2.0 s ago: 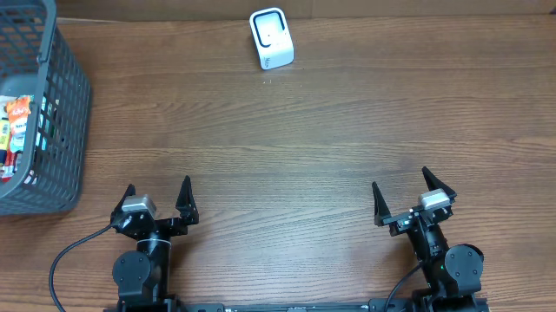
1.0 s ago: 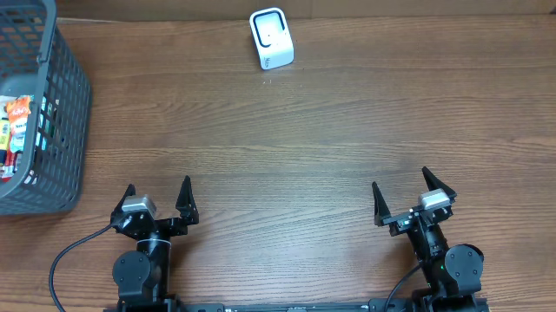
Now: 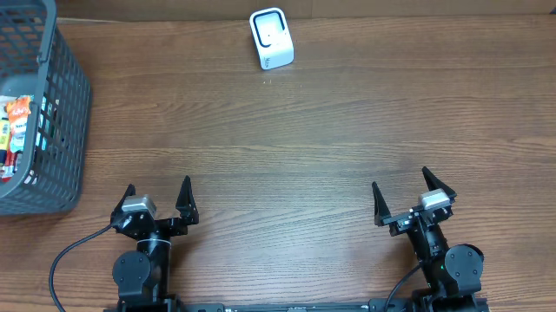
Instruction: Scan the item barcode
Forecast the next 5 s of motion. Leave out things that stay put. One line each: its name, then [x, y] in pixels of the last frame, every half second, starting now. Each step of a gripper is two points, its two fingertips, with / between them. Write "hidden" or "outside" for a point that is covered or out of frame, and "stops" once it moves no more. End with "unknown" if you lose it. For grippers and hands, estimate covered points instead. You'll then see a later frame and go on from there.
robot's left gripper: [136, 188]/[180, 181] [137, 187]/[181, 181] [133, 184]/[178, 178] [95, 178]/[161, 182] [40, 140]/[125, 144] [71, 79]/[137, 78] outside/[44, 62] outside outside/[23, 110] [17, 136]/[54, 119] [35, 139]/[67, 126]

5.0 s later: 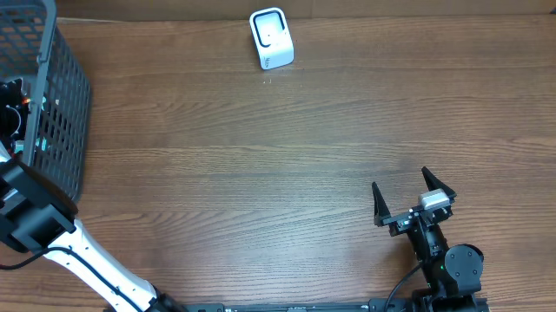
teal wipes packet: [23, 126] [23, 126] [6, 102] hidden [215, 75] [288, 106] [351, 141] [355, 144] [355, 148] stops
orange tissue pack: [19, 113] [19, 113] hidden hidden hidden hidden hidden hidden hidden [356, 143] [356, 143]
green-lidded jar: hidden hidden hidden hidden hidden [323, 137] [344, 156] [349, 158] hidden hidden hidden
robot's left gripper: [35, 139]/[67, 126] [41, 137]/[59, 129] [16, 121]/[35, 111] outside [126, 81]/[152, 74] [284, 115]/[307, 115] [333, 161]/[353, 162] [339, 159]/[359, 159] [333, 157]/[372, 159] [335, 143]/[378, 146] [339, 133]/[373, 137]

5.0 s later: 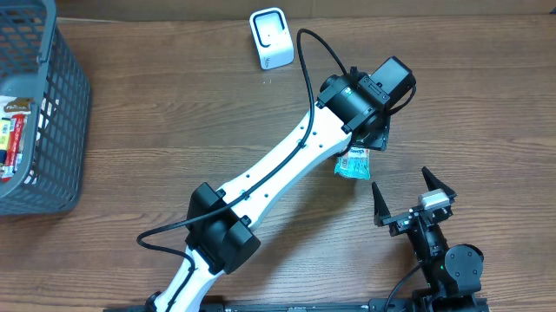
teal wipes packet: [354, 150] [352, 150] [351, 150] [349, 149] [349, 149] [349, 149] [349, 149] [349, 149] [347, 149] [346, 148] [323, 146]
orange tissue pack: [356, 143] hidden hidden [307, 139] [289, 158] [282, 176] stops
robot's left gripper: [339, 133]/[373, 137] [341, 145]/[361, 148] [341, 145]/[356, 147] [299, 139]/[311, 140] [279, 159]/[292, 160] [268, 171]/[290, 172] [276, 135]/[319, 138] [322, 135]/[363, 147] [332, 148]/[363, 157] [340, 150]/[357, 155] [304, 146]/[323, 147]

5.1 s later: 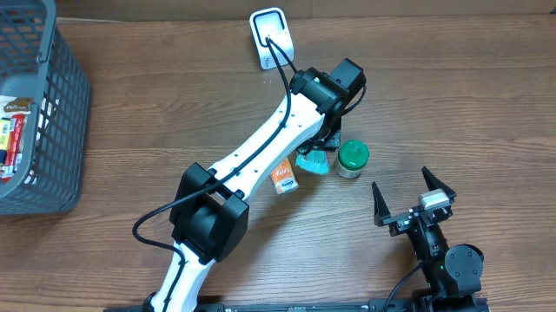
teal wipes packet: [315, 146] [306, 160] stops
beige and brown snack bag: [12, 135] [12, 135] [12, 135] [12, 135] [12, 135] [12, 135] [12, 135] [11, 137] [8, 133] [4, 106] [1, 79]
robot's left gripper: [302, 145]/[321, 146] [301, 164]/[319, 164] [254, 129]/[262, 128] [7, 71]/[70, 42] outside outside/[11, 110] outside/[31, 138] [6, 157]/[38, 146] [24, 151]/[26, 151] [19, 144]/[21, 143] outside

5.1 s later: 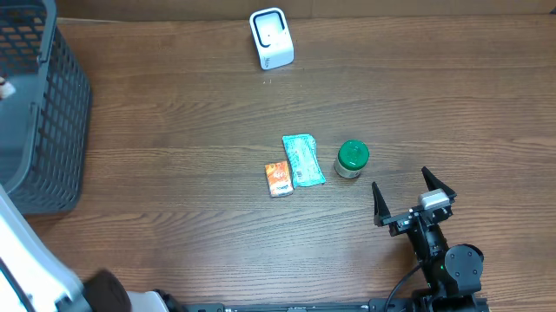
beige and brown snack bag: [0, 74] [101, 90] [172, 132] [194, 161] [200, 165] stops
red stick packet: hidden [102, 113] [175, 152] [197, 174] [201, 176] stops
robot's left gripper: outside [95, 93]/[98, 92] [181, 151]/[183, 151] [192, 174]/[194, 174] [185, 174]/[211, 172] [170, 146]/[206, 142] [154, 155]/[164, 151] [185, 172]/[189, 170] [192, 177]/[192, 177] [182, 172]/[182, 172] [184, 170]/[184, 170]

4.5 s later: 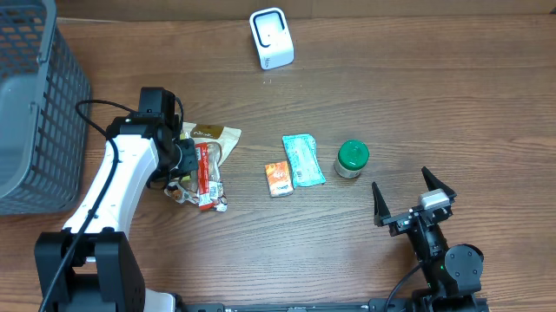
yellow highlighter: [185, 158] hidden hidden hidden [187, 166] [186, 166] [184, 149] [250, 168] [259, 172] stops
robot's left gripper: [183, 171]/[183, 171] [184, 171]/[184, 171] [185, 169]/[197, 169] [176, 172]/[181, 171] [185, 170]/[189, 170] [185, 178]/[185, 178] [184, 158]/[184, 158] [224, 152]/[240, 150] [194, 152]/[211, 147] [131, 157]/[170, 144] [122, 157]/[166, 144]

